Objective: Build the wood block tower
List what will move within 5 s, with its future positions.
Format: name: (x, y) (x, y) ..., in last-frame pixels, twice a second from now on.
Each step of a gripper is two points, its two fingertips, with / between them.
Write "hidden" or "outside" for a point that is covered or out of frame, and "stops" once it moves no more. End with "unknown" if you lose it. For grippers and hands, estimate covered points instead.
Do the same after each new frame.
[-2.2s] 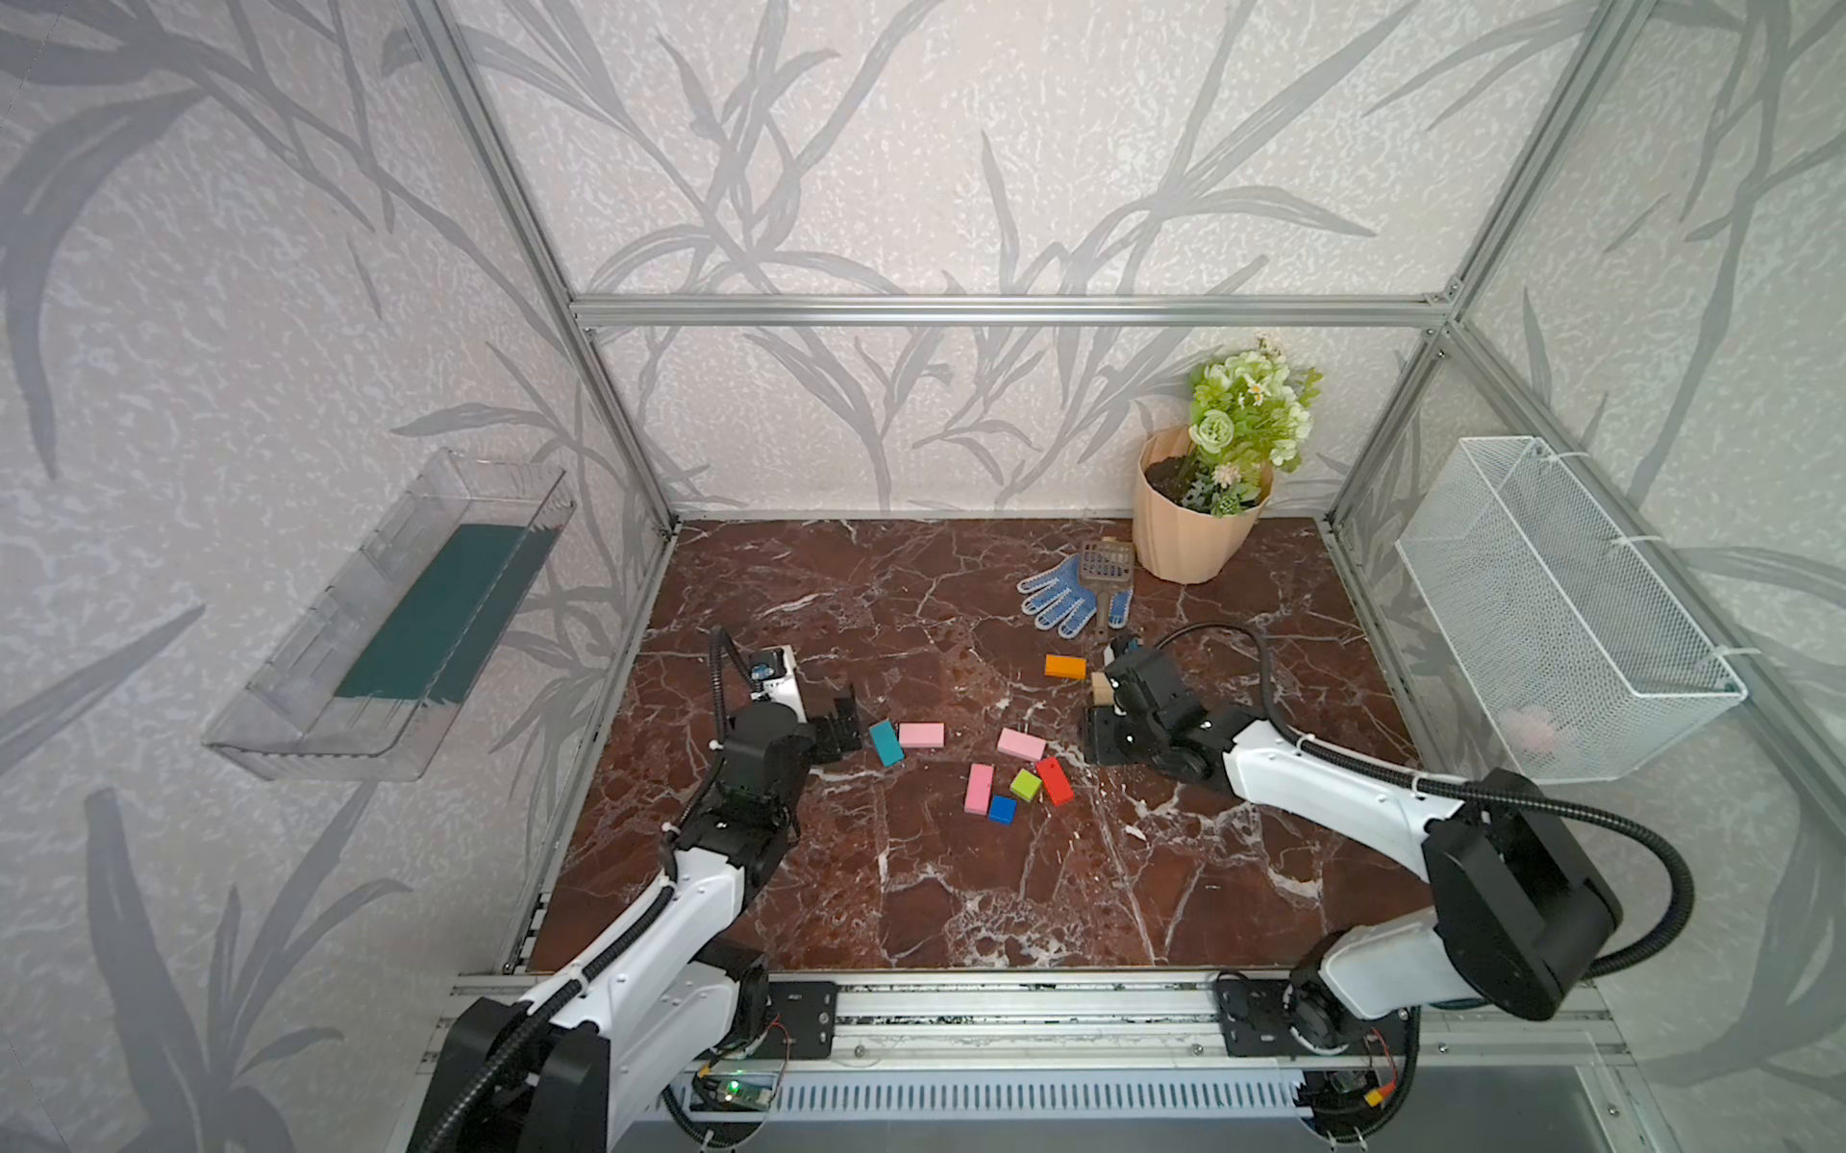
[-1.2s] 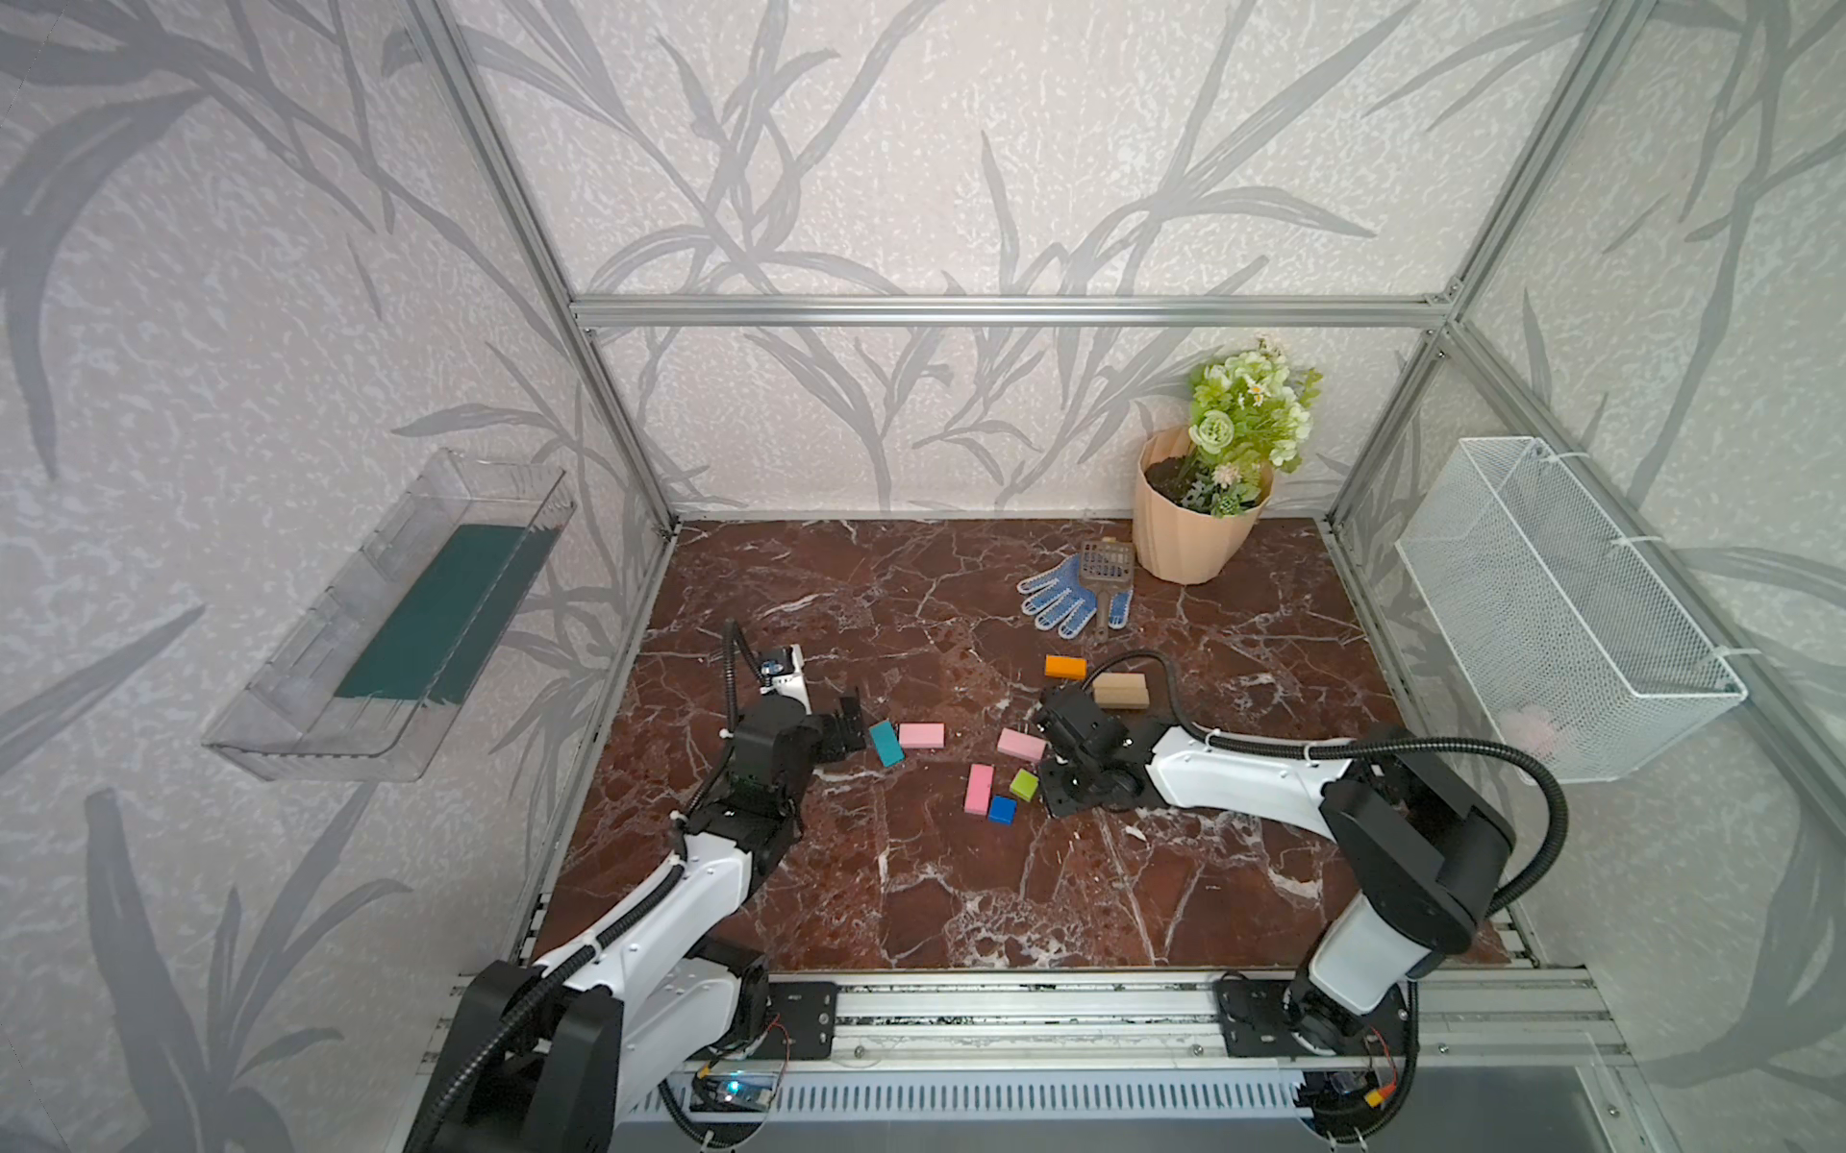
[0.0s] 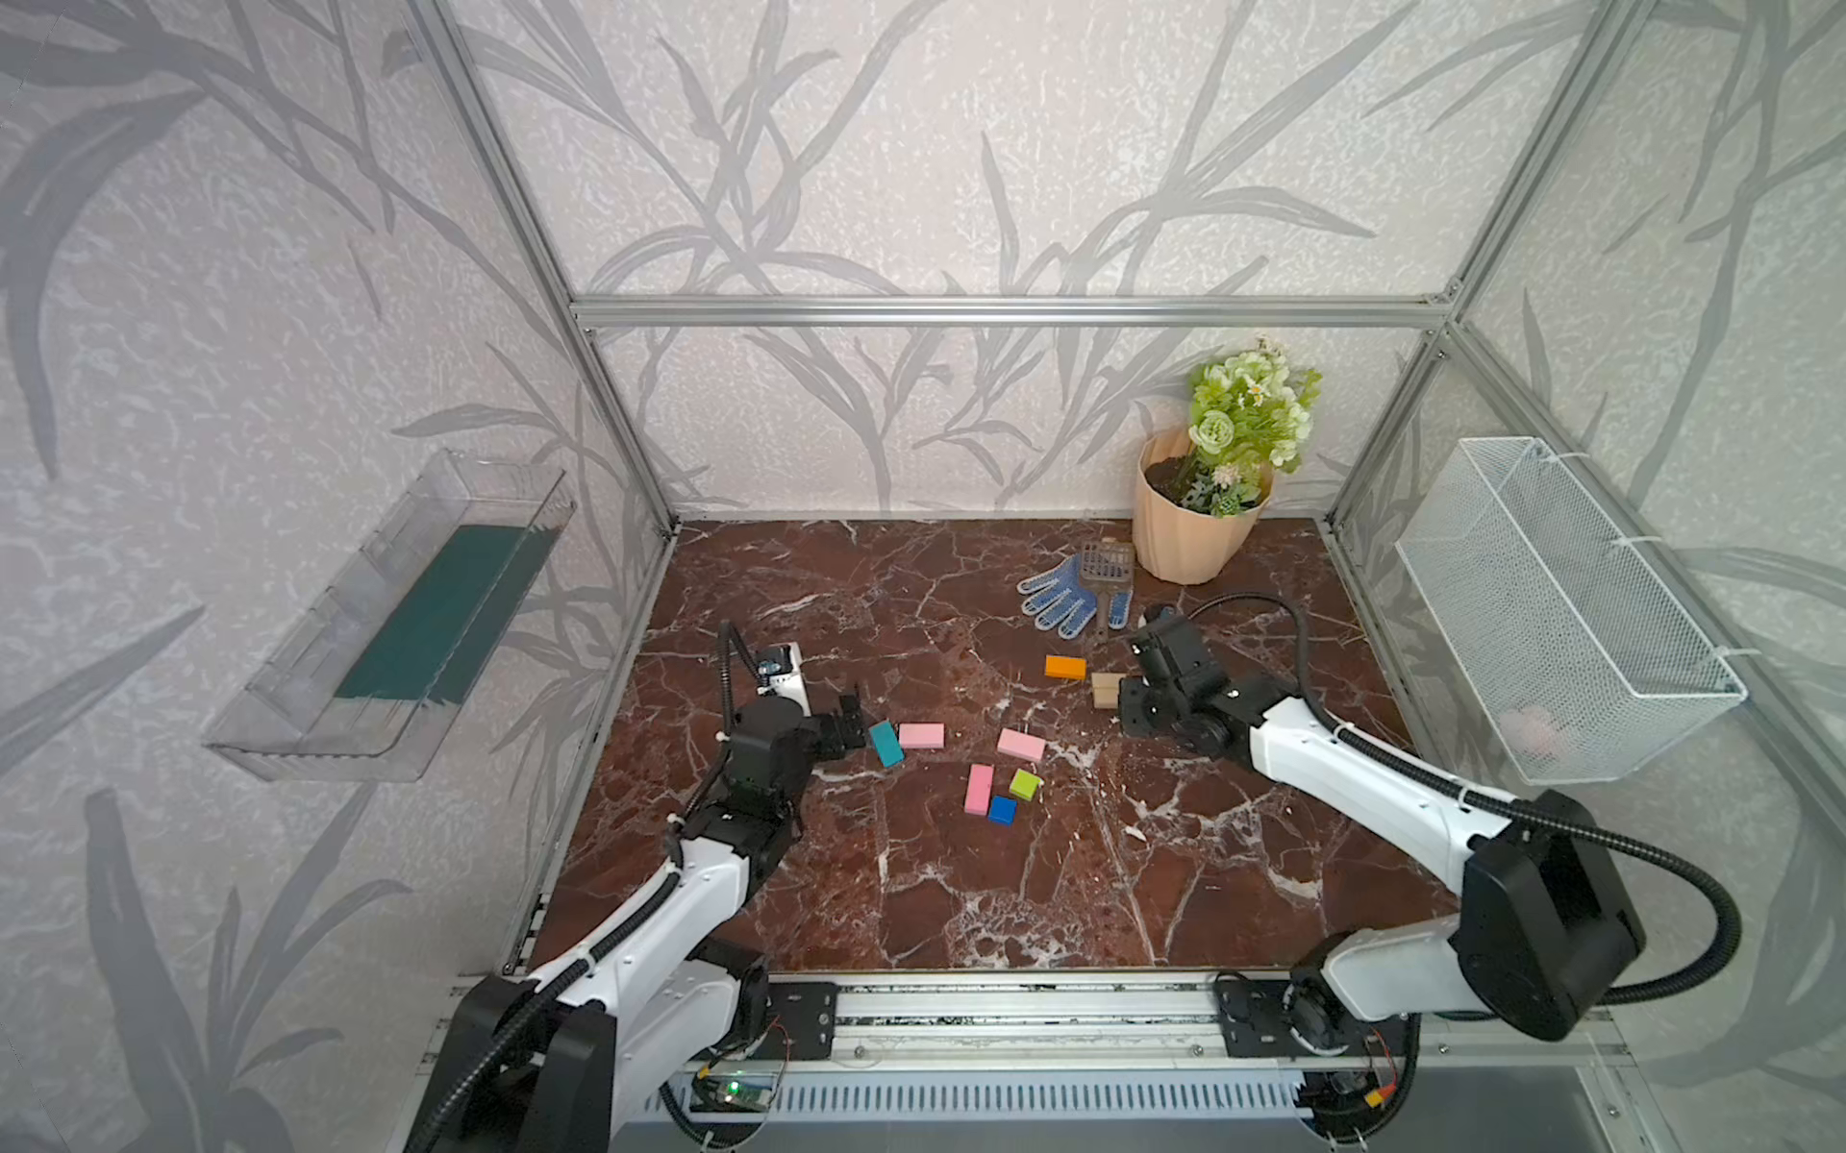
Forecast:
right gripper: (1125, 726)/(1122, 692) (1158, 743)/(1156, 706) (1128, 712)/(1125, 677) stops

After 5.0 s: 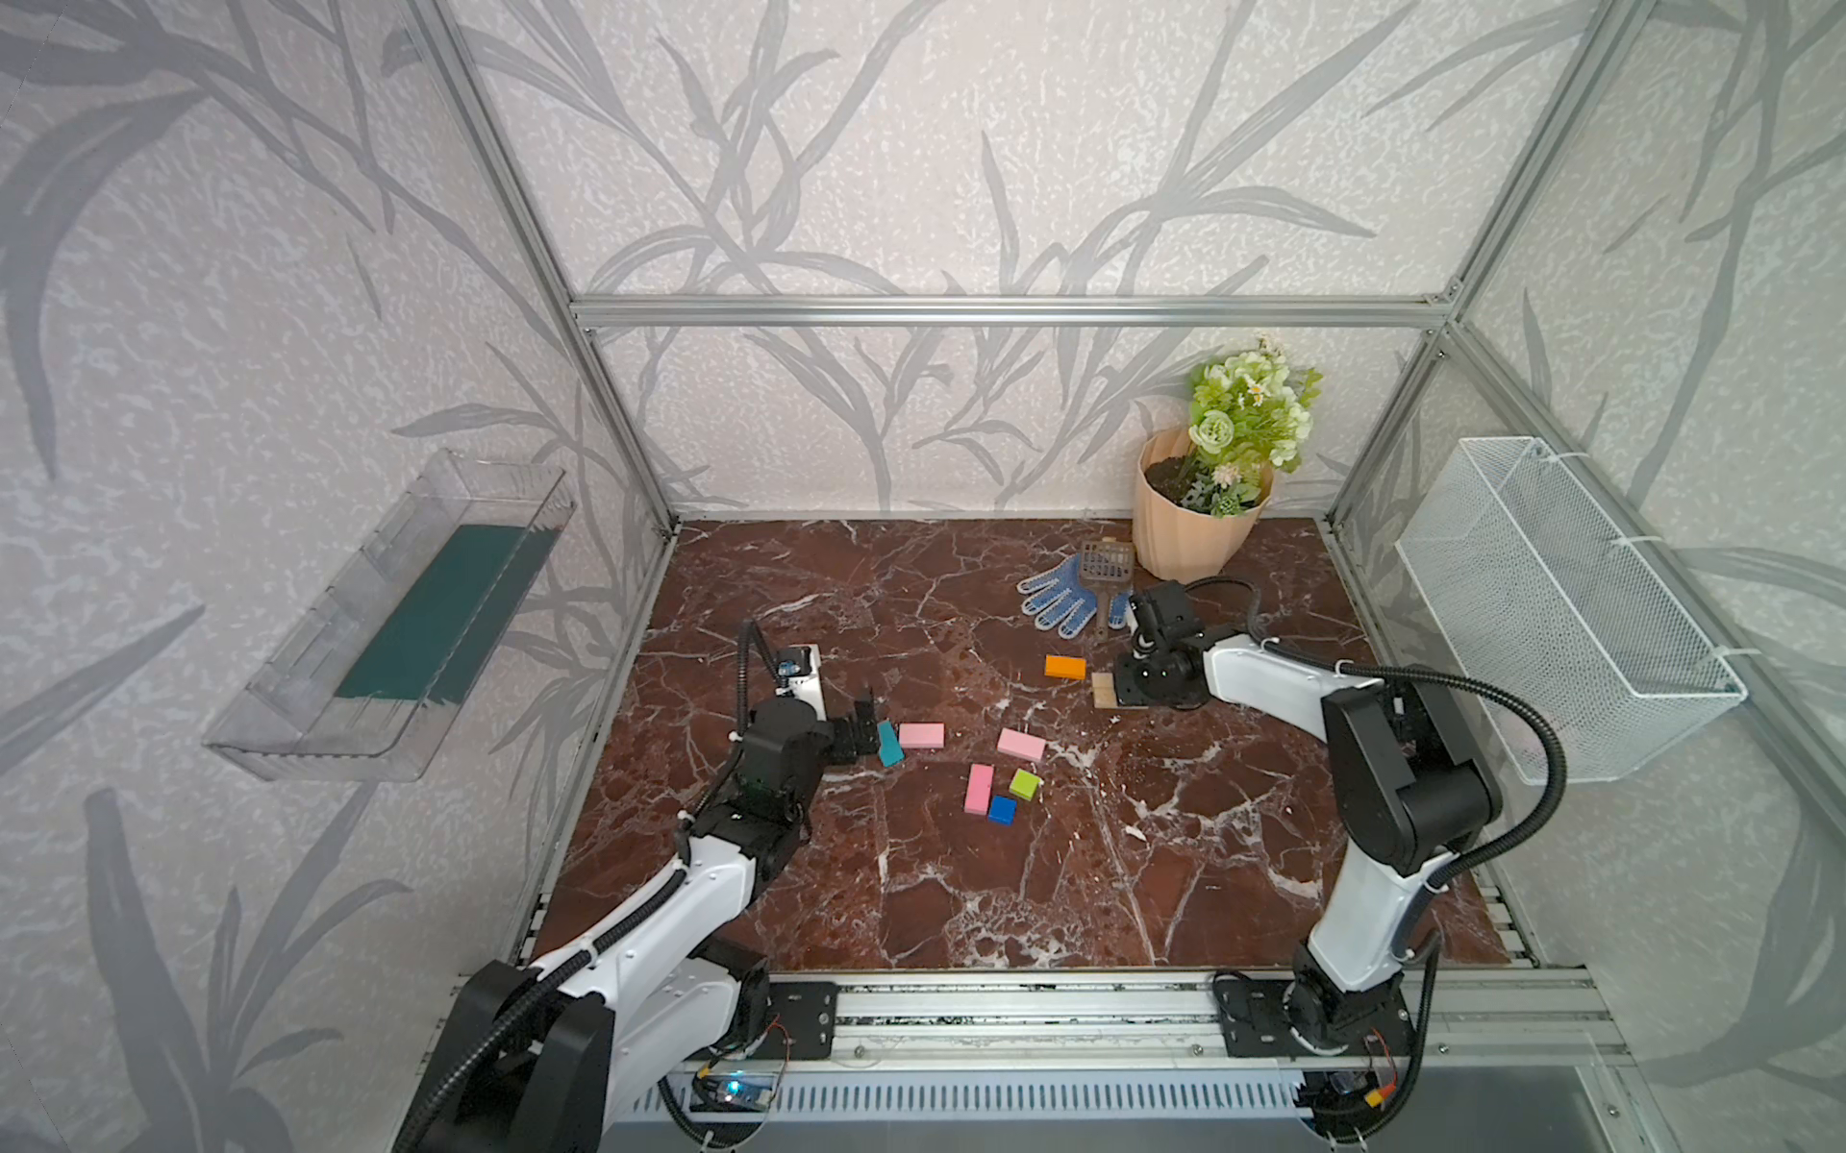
right gripper: (1122, 700)/(1119, 666) (1122, 700)/(1119, 666) (1123, 704)/(1120, 668) (1124, 709)/(1121, 672) (1122, 709)/(1119, 672) (1124, 709)/(1121, 672) (1138, 712)/(1134, 669) (1139, 718)/(1131, 670) (1075, 729)/(1060, 687) (1019, 727)/(998, 690) (1035, 717)/(1012, 680)

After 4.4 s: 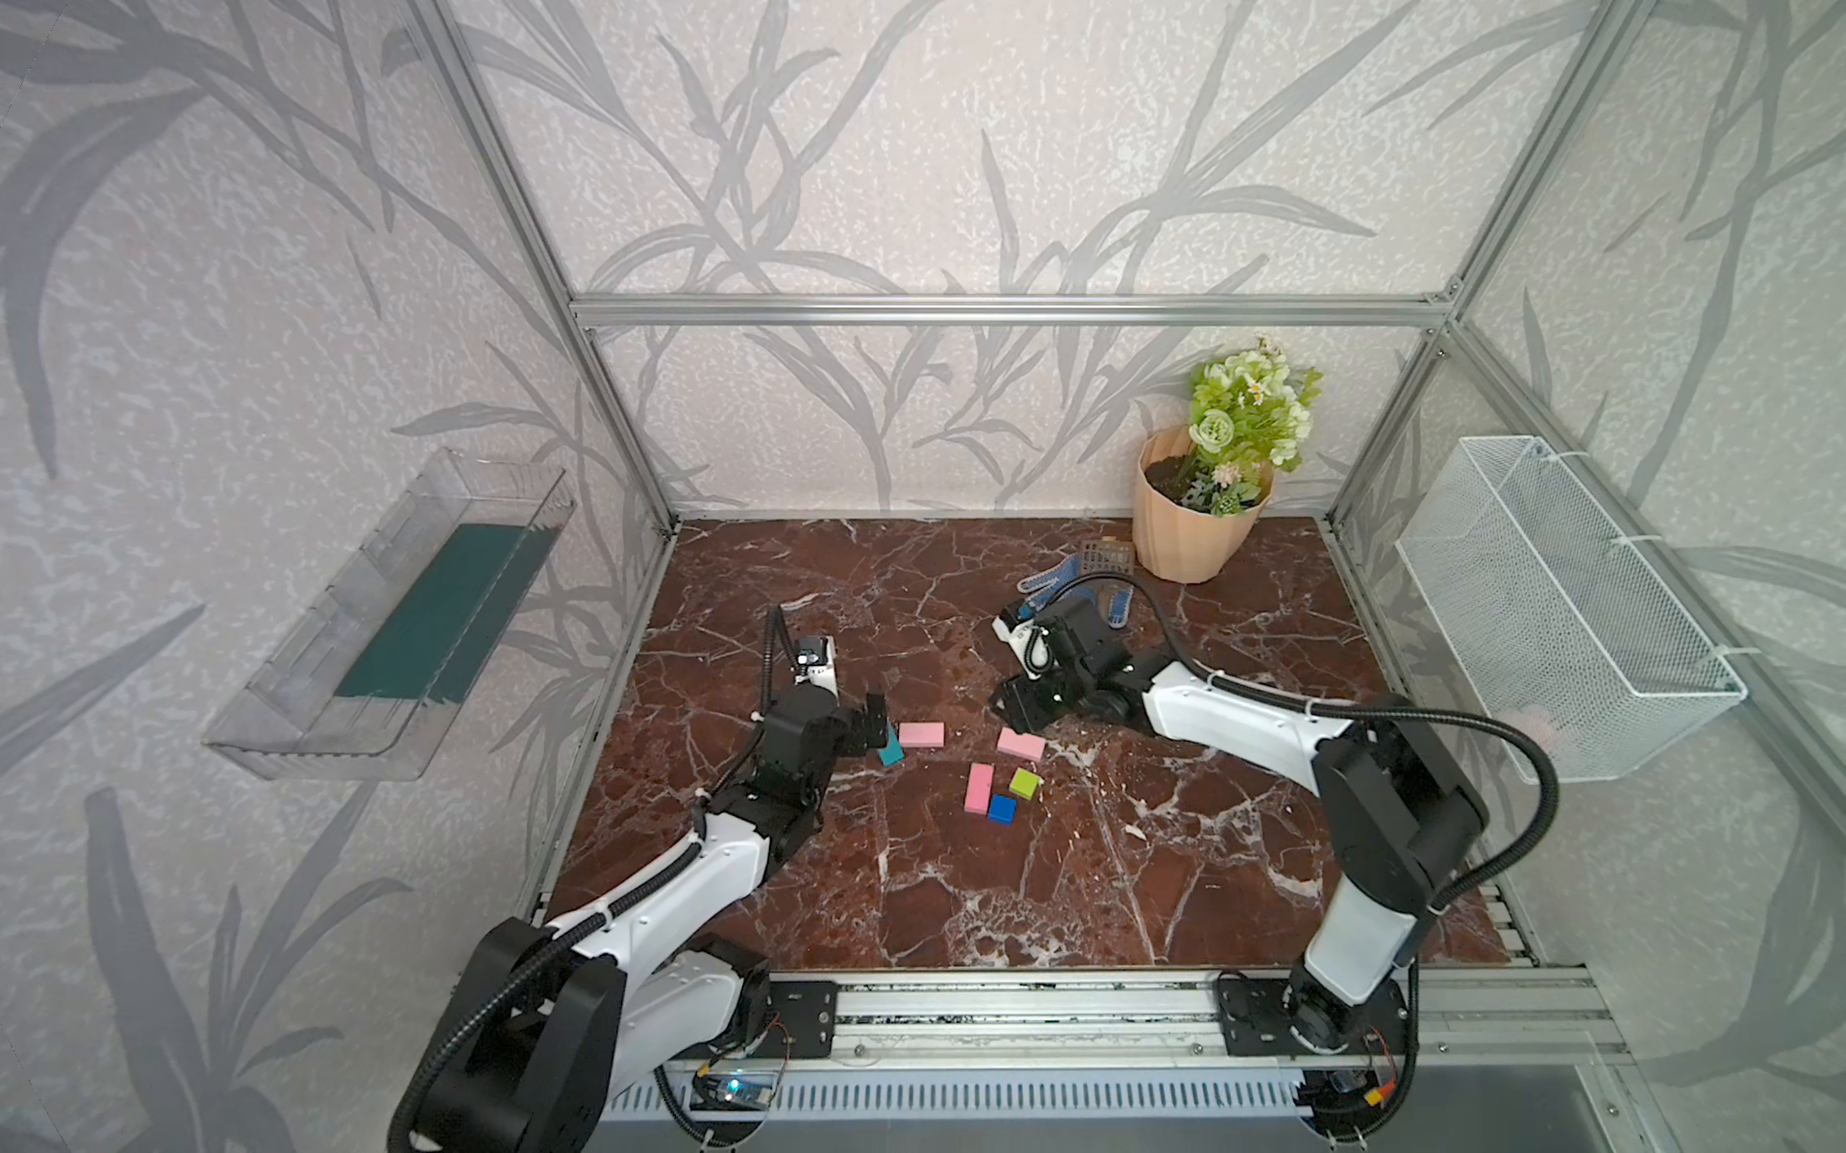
right gripper: (1015, 729)/(995, 692) (1032, 719)/(1010, 682) (1048, 708)/(1024, 673) (1064, 698)/(1038, 663) (1053, 709)/(1030, 680) (1047, 712)/(1027, 683) (1038, 715)/(1018, 683) (1034, 713)/(1015, 684) (1048, 713)/(1031, 683) (1074, 703)/(1063, 672) (1079, 703)/(1069, 672)

